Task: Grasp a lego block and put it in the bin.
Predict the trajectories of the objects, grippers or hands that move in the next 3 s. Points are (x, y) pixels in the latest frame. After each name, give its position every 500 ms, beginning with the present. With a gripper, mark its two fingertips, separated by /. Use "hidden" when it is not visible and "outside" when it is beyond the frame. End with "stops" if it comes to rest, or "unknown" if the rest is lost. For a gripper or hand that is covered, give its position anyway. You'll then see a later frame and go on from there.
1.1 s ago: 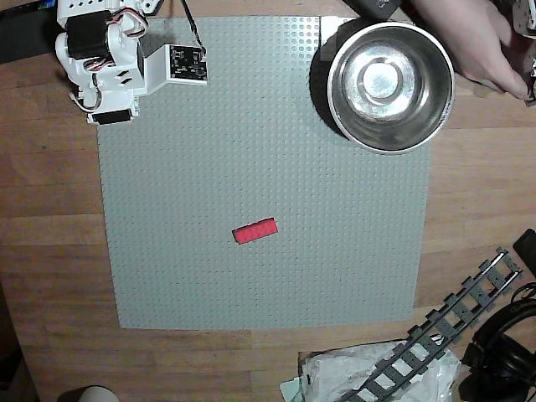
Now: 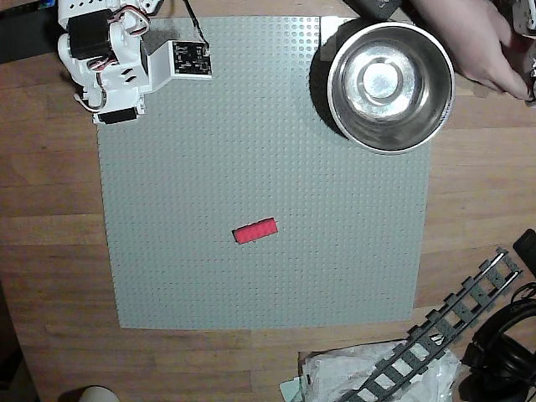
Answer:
white robot gripper: (137, 106)/(135, 96) (137, 106)/(135, 96) (139, 111)/(137, 102) (148, 142)/(146, 133) (157, 197)/(156, 188) (197, 256)/(193, 247) (220, 291)/(216, 281)

